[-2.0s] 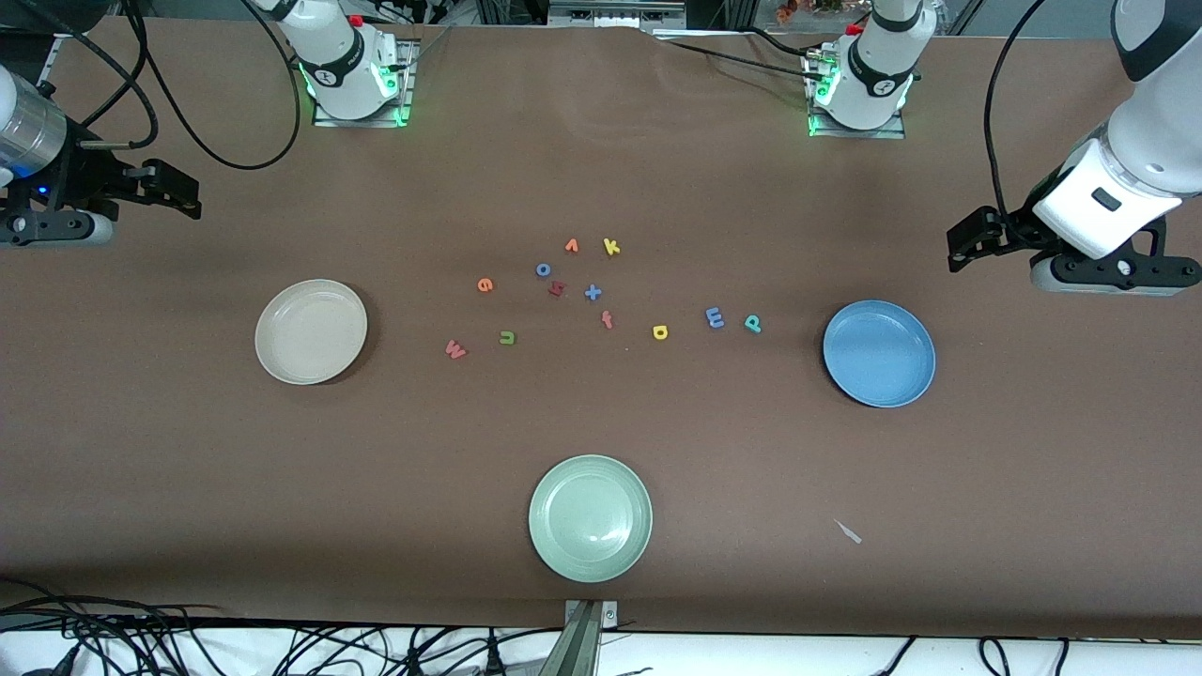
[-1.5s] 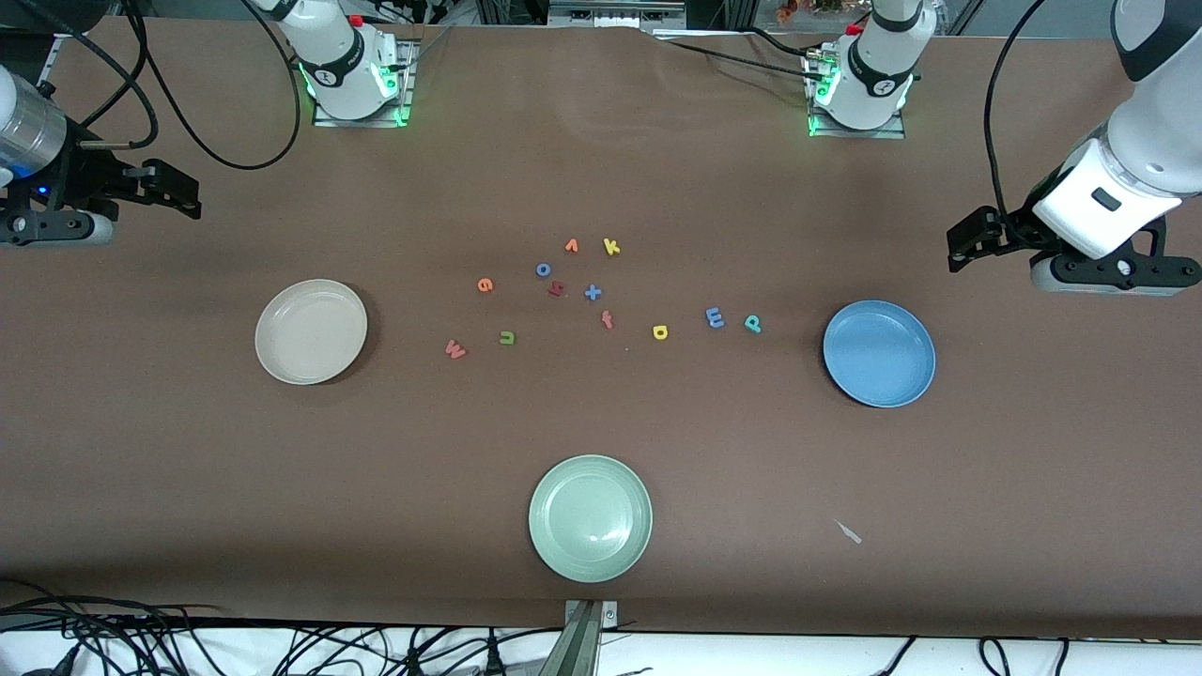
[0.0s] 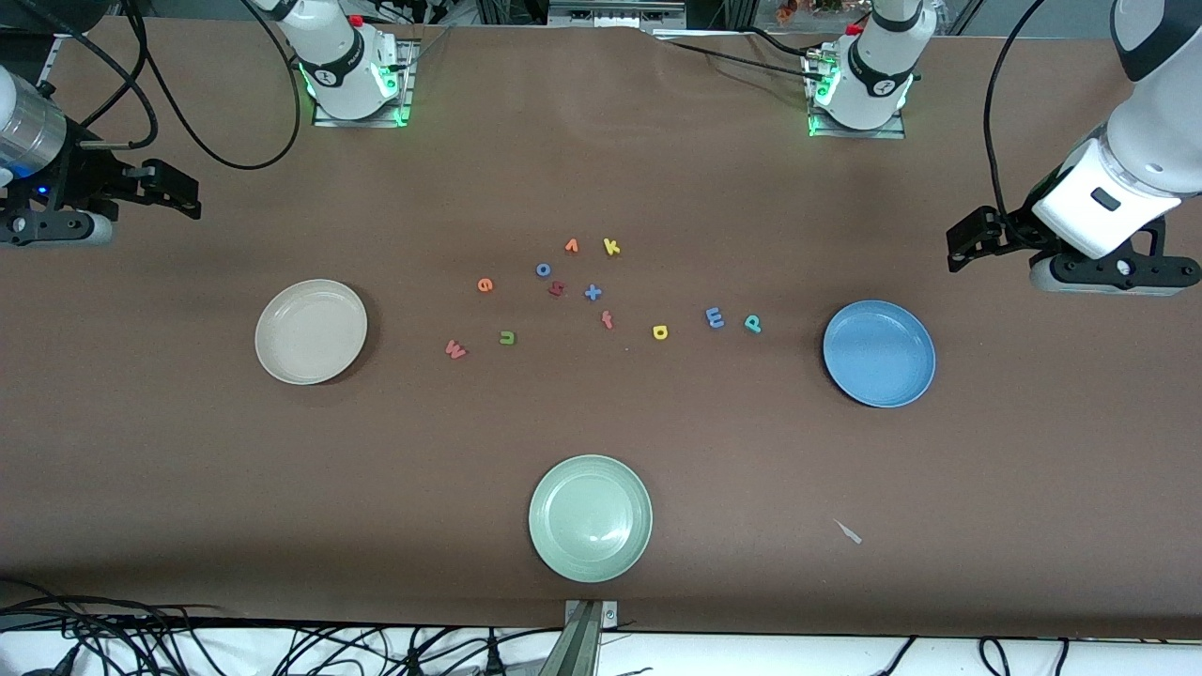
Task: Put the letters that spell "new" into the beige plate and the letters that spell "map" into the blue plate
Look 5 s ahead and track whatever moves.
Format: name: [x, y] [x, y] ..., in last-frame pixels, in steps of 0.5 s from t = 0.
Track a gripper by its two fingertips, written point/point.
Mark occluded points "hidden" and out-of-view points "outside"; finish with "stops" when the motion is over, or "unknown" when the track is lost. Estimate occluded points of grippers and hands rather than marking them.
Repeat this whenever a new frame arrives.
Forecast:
robot's left gripper: [952, 264]/[1027, 267] [952, 264]/[1027, 267] [952, 264]/[1026, 267] [933, 269]/[1006, 273] [854, 299]/[917, 308] [805, 336]/[862, 342] [746, 349]/[799, 344] [707, 337]/[755, 327] [701, 330]/[742, 318] [700, 324]/[732, 315] [705, 323]/[718, 320]
robot's right gripper: [121, 214]/[196, 212] [121, 218]/[196, 216] [190, 238]/[261, 229] [316, 289]/[374, 271] [395, 322]/[445, 301] [415, 343]/[459, 317] [426, 354]/[463, 322] [425, 359]/[461, 327] [423, 360]/[460, 327] [427, 362]/[463, 329] [440, 356]/[460, 337]

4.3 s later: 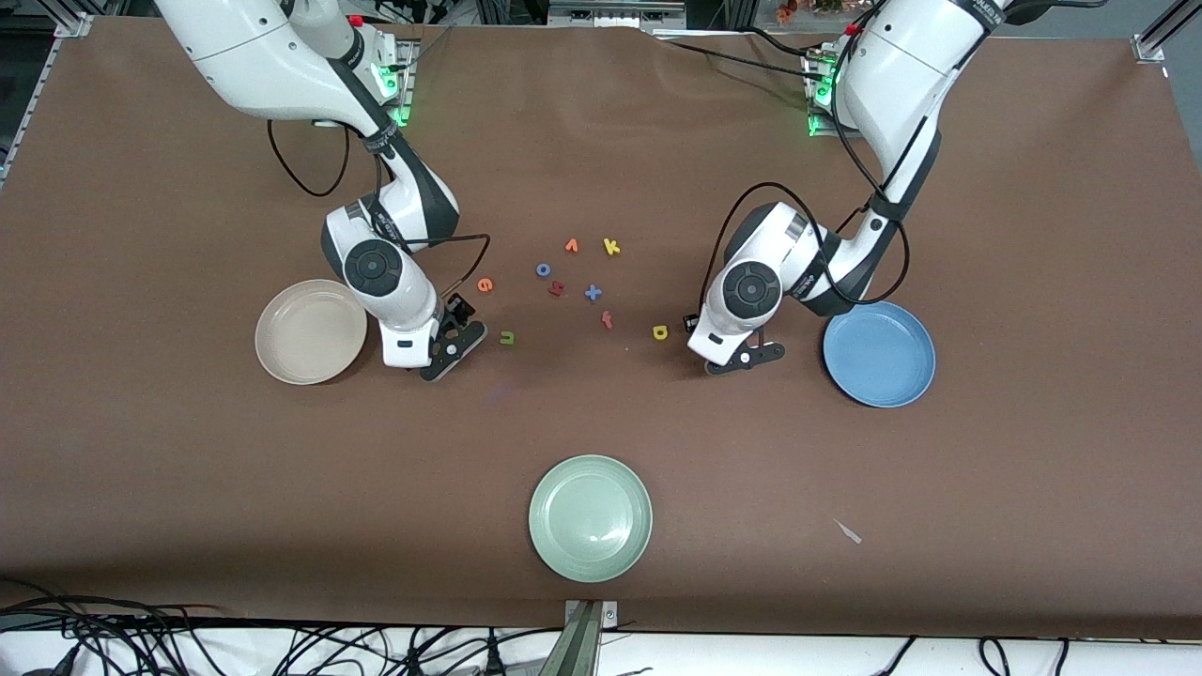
robot's left gripper: [700, 324]/[733, 315] [704, 323]/[720, 319] [707, 325]/[720, 322] [746, 324]/[761, 321] [852, 336]/[866, 334] [859, 334]/[874, 333] [829, 337]/[876, 334] [743, 324]/[792, 312] [731, 325]/[767, 316] [739, 329]/[769, 322] [744, 326]/[758, 323]
robot's right gripper: [425, 361]/[461, 328] [437, 358]/[462, 335] [448, 351]/[459, 342] [439, 349]/[449, 339] [357, 351]/[368, 341] [317, 340]/[329, 330] [331, 328]/[369, 301] [396, 313]/[441, 290] [448, 293]/[492, 276] [457, 289]/[501, 273] [463, 289]/[495, 276]

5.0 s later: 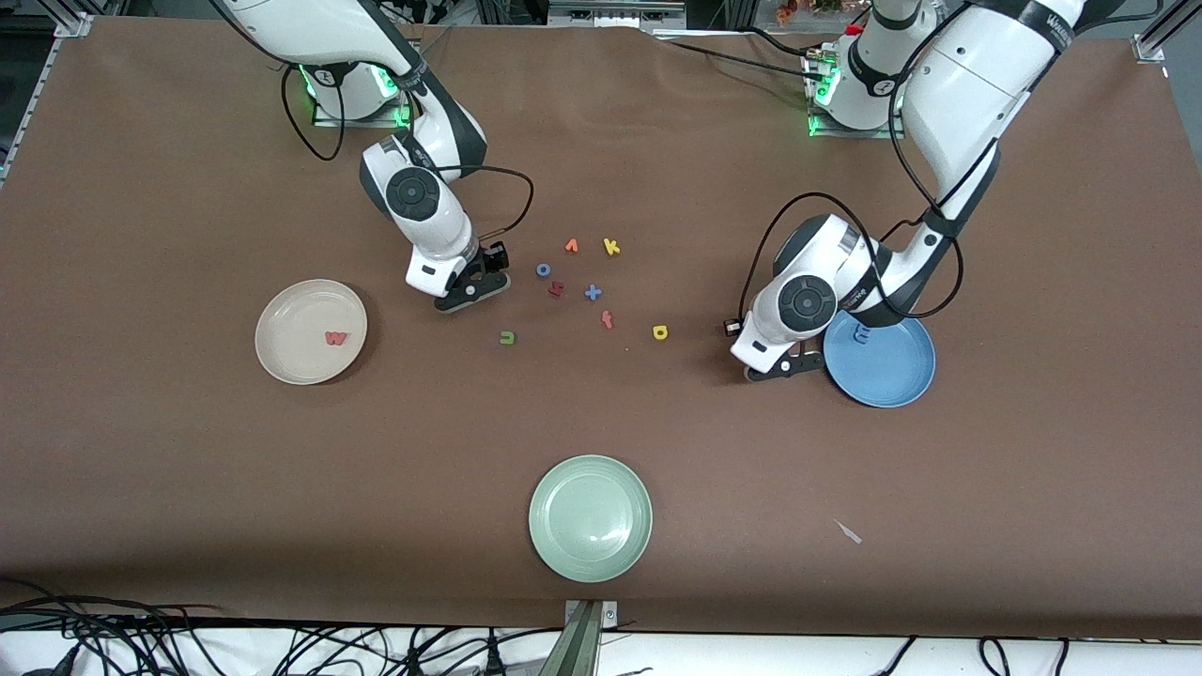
robot's left gripper: [744, 326]/[758, 323] [757, 328]/[772, 324] [827, 340]/[842, 339] [860, 351]/[886, 349] [789, 343]/[839, 337] [675, 312]/[725, 302] [642, 327]/[690, 322] [642, 329]/[685, 327] [645, 332]/[676, 331] [652, 334]/[666, 333] [697, 339]/[713, 339]
robot's right gripper: [463, 289]/[495, 276] [466, 292]/[495, 280] [469, 292]/[493, 282] [475, 291]/[490, 284] [477, 290]/[490, 285] [452, 305]/[466, 299] [382, 334]/[395, 325] [330, 342]/[343, 332] [326, 345]/[364, 319] [402, 328]/[452, 314] [457, 327]/[507, 326]

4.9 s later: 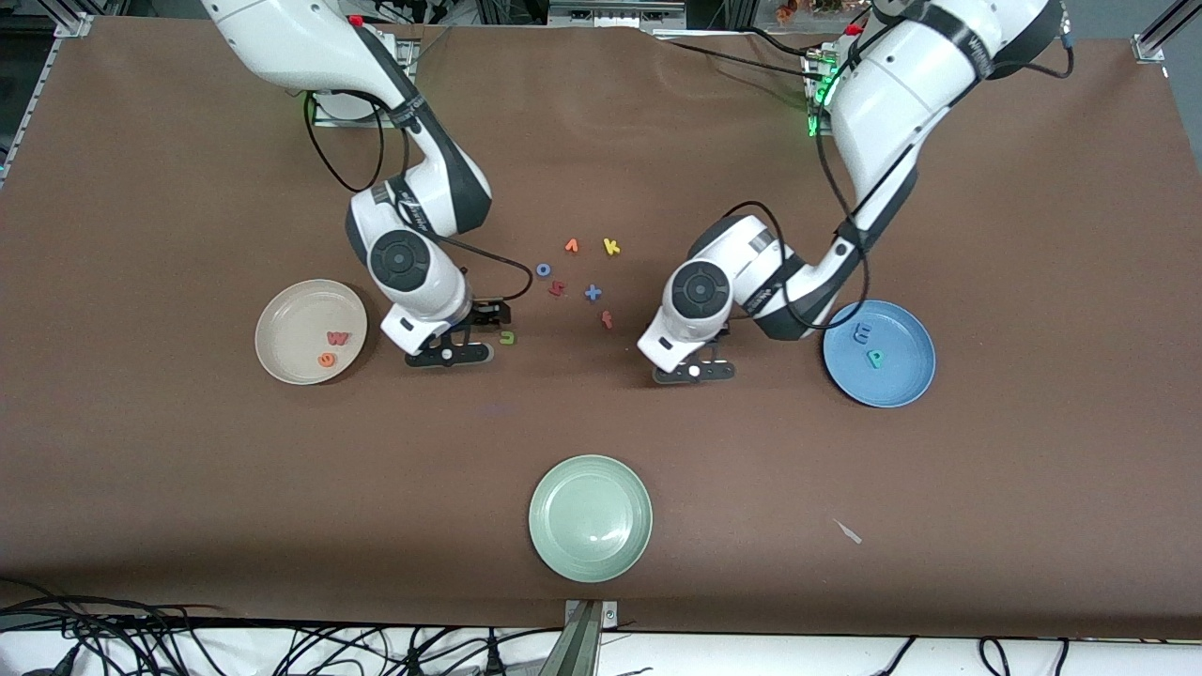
green letter n: [507, 338] [507, 338] [507, 338] [507, 338] hidden hidden hidden hidden hidden [317, 319] hidden
robot's left gripper: [678, 338]/[692, 337] [783, 343]/[799, 344] [865, 356]/[880, 359] [837, 352]/[880, 363] [894, 359]/[961, 371] [955, 317]/[1032, 323] [986, 294]/[1063, 300] [984, 282]/[1057, 289] [986, 261]/[1060, 268] [983, 258]/[1057, 265] [987, 241]/[1060, 247]
robot's right gripper: [447, 328]/[497, 324] [473, 329]/[522, 332] [478, 328]/[525, 331] [484, 331]/[525, 333] [501, 334]/[514, 335] [501, 334]/[514, 335] [501, 336]/[514, 336] [451, 333]/[465, 332] [370, 322]/[384, 318] [308, 313]/[322, 308] [290, 314]/[331, 298]

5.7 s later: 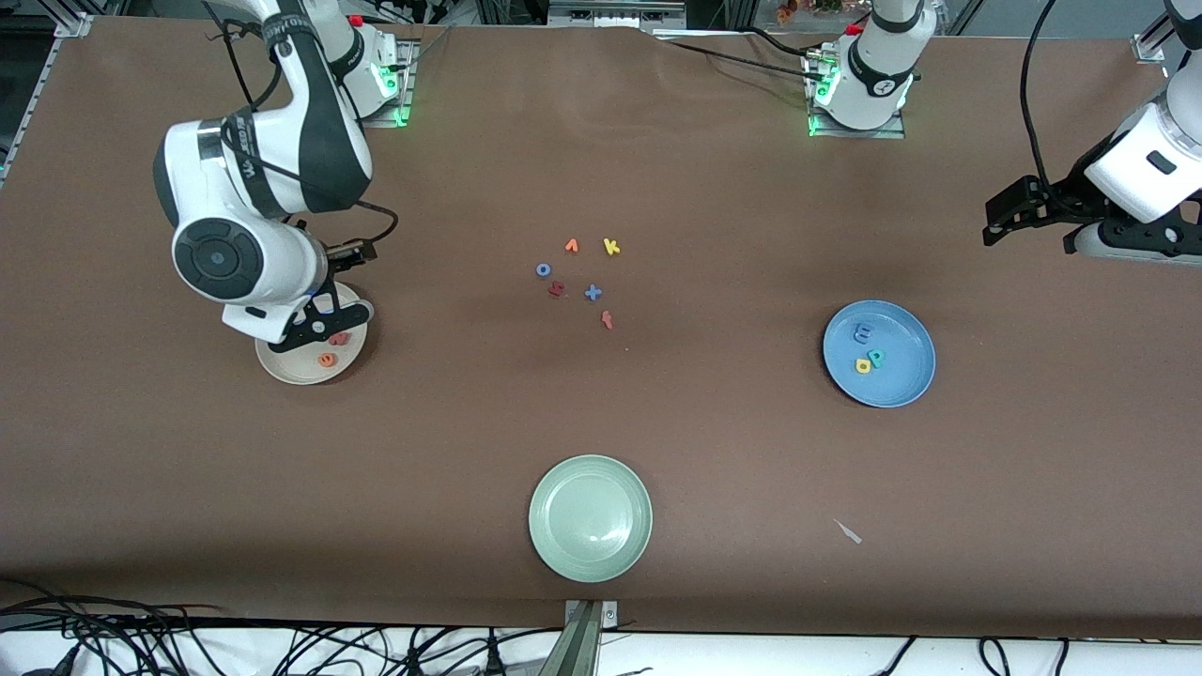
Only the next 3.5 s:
robot's right gripper: [299, 277]/[357, 258] [274, 253]/[338, 233] [182, 213]/[256, 198] [122, 191]/[199, 183] [126, 203]/[202, 196] [134, 214]/[210, 206] stops

